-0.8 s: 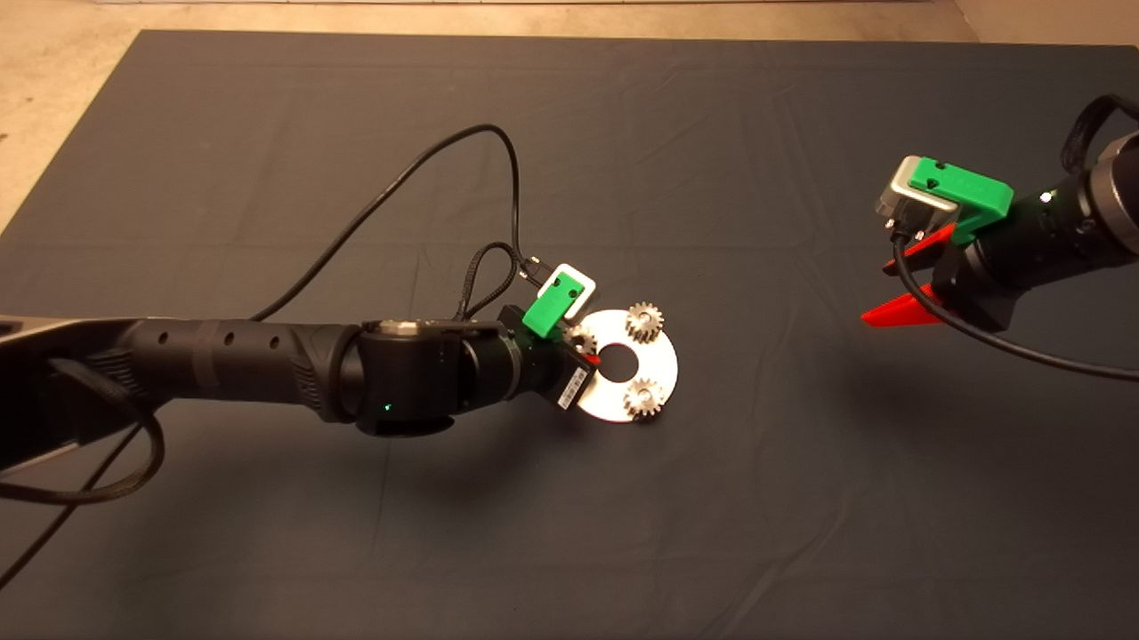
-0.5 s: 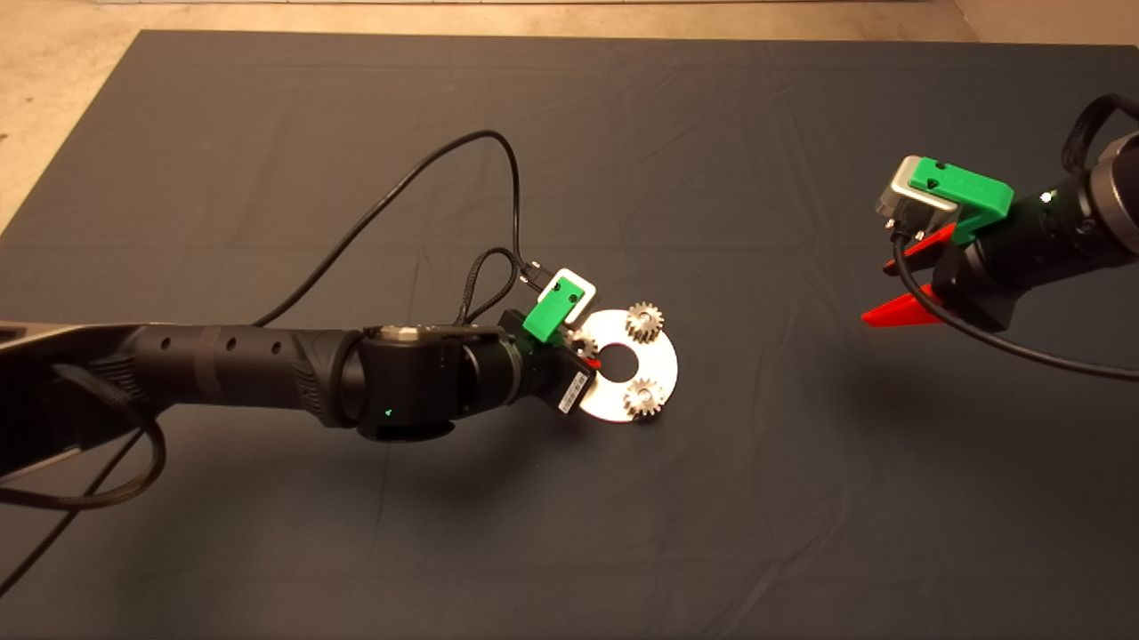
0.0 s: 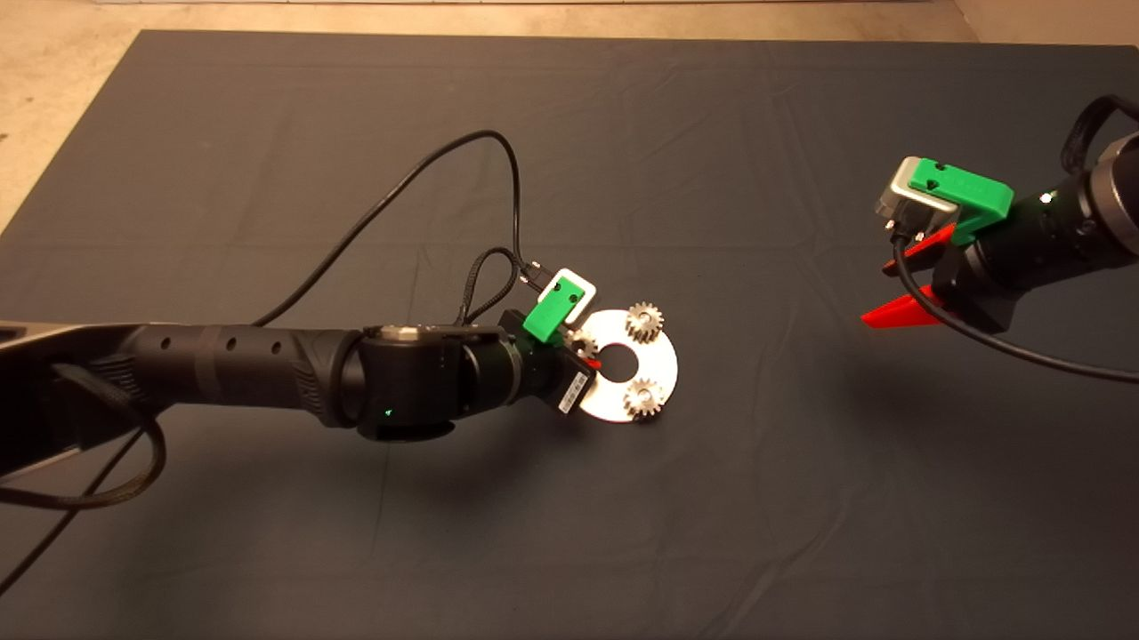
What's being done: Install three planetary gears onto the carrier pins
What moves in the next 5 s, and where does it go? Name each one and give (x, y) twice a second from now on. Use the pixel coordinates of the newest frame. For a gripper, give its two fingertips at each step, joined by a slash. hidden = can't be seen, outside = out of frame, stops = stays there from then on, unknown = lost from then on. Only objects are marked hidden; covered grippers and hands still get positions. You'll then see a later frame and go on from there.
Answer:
silver planetary gear: (580, 345) (582, 345) (582, 346) (579, 347) (576, 348) (574, 350) (577, 357) (577, 357) (577, 359) (577, 366) (577, 368)
robot's left gripper: (572, 349)/(586, 359) (573, 348)/(587, 358) (572, 347)/(586, 357) (569, 346)/(583, 357) (562, 347)/(576, 357) (563, 348)/(577, 358) (569, 358)/(583, 369) (568, 358)/(584, 370) (567, 356)/(586, 372) (568, 358)/(595, 379) (571, 381)/(604, 409)

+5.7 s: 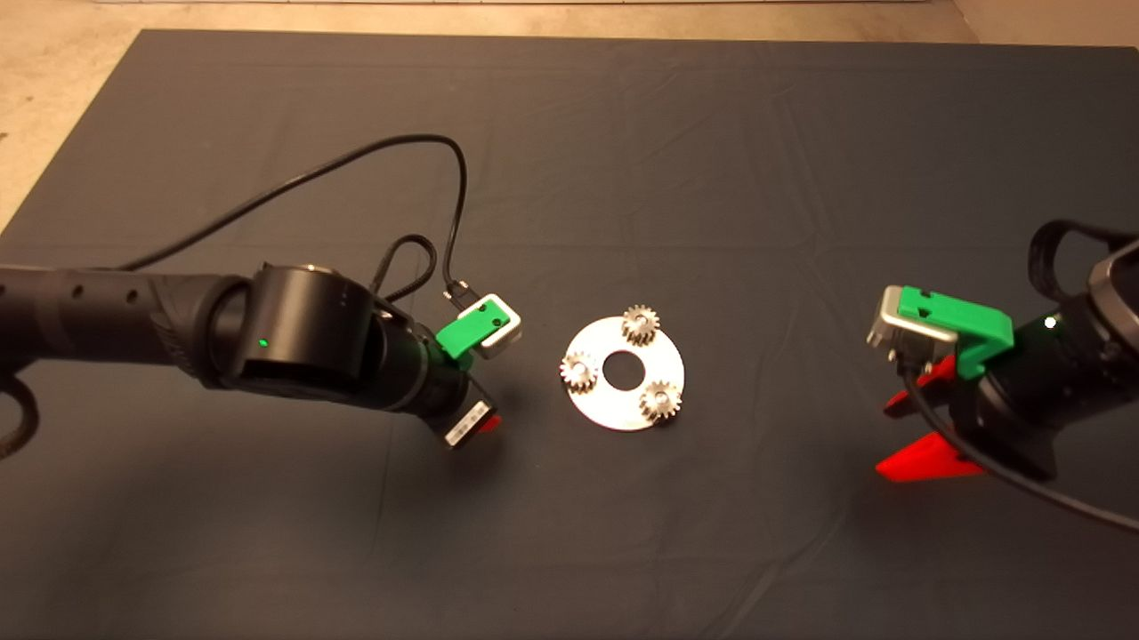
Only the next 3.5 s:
robot's left gripper: (458, 383)/(491, 416) (415, 473)/(450, 517) (402, 550)/(445, 600) (415, 582)/(463, 631) (428, 570)/(479, 614) (446, 548)/(498, 585) (453, 554)/(506, 589) (459, 564)/(512, 597)
robot's right gripper: (887, 466)/(893, 418) (924, 619)/(925, 556) outside outside (879, 586)/(897, 535) (865, 557)/(889, 515) (843, 570)/(868, 529) (843, 564)/(868, 523)

